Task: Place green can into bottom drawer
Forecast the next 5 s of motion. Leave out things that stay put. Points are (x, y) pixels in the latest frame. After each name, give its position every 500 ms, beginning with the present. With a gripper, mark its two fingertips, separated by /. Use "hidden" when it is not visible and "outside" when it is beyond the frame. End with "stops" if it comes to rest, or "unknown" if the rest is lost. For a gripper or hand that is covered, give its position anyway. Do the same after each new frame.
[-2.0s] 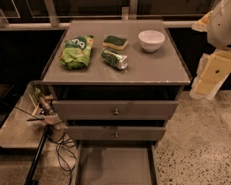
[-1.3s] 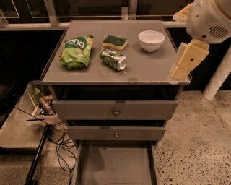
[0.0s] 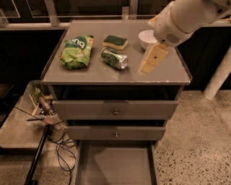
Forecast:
robot gripper: (142, 74)/(148, 23) (127, 74)/(136, 28) (118, 74)/(129, 34) (115, 76)/(125, 40) (112, 76)/(123, 43) (111, 76)/(123, 45) (111, 75)/(123, 47) (112, 72)/(122, 48) (113, 68)/(121, 51) stops

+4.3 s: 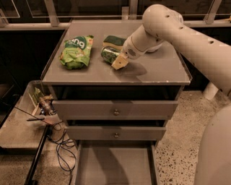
green soda can: (114, 57) (114, 57) (113, 57) (118, 54) (127, 54) (138, 56) (143, 70) (148, 89) (148, 95) (142, 100) (136, 113)
robot gripper: (114, 66)/(121, 51) (114, 67)/(121, 52) (113, 67)/(121, 52) (118, 65)/(127, 48) (128, 67)/(137, 47) (139, 71)/(148, 48) (144, 85)/(154, 61) (147, 103)/(158, 81) (148, 109)/(159, 87) (142, 113)/(152, 92) (135, 126)/(145, 107)

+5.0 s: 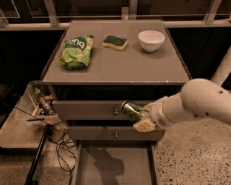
green soda can: (136, 113) (134, 122) (134, 124) (130, 133) (125, 140) (124, 145) (127, 147) (126, 148) (126, 150) (128, 153) (128, 156)
robot gripper: (135, 126)/(145, 107) (133, 135)/(143, 116) (133, 136)/(143, 118) (129, 144)/(138, 127) (124, 151)/(133, 135) (123, 155)/(132, 140) (126, 158)/(134, 143) (125, 158)/(133, 144) (125, 160)/(132, 146) (127, 164)/(135, 150) (127, 167)/(135, 153)

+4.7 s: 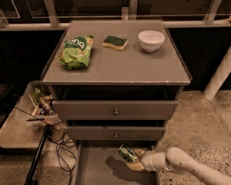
green soda can: (129, 154) (128, 158) (127, 161) (126, 162) (126, 161) (126, 159) (126, 159) (127, 159) (127, 160) (126, 161) (126, 163)
robot gripper: (128, 165)/(135, 151) (127, 167)/(134, 154) (126, 170)/(133, 157) (126, 171)/(132, 159) (126, 170)/(132, 157) (126, 168)/(132, 156) (126, 167)/(132, 155) (127, 167)/(132, 155) (127, 168)/(132, 155) (127, 170)/(131, 156) (126, 172)/(130, 156)

